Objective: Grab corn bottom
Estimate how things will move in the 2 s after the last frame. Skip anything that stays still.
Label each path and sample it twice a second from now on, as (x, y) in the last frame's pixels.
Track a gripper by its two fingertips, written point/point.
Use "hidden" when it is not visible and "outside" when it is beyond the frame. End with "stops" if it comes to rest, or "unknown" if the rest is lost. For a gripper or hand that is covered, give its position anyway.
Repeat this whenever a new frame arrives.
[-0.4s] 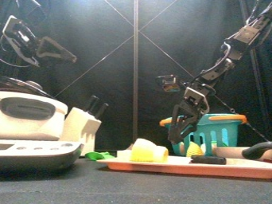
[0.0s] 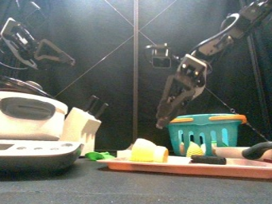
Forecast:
right gripper: (158, 120)/(159, 128) (150, 125)/(153, 144) (151, 154)/(152, 151) (147, 159)/(149, 154) (148, 162)/(149, 157)

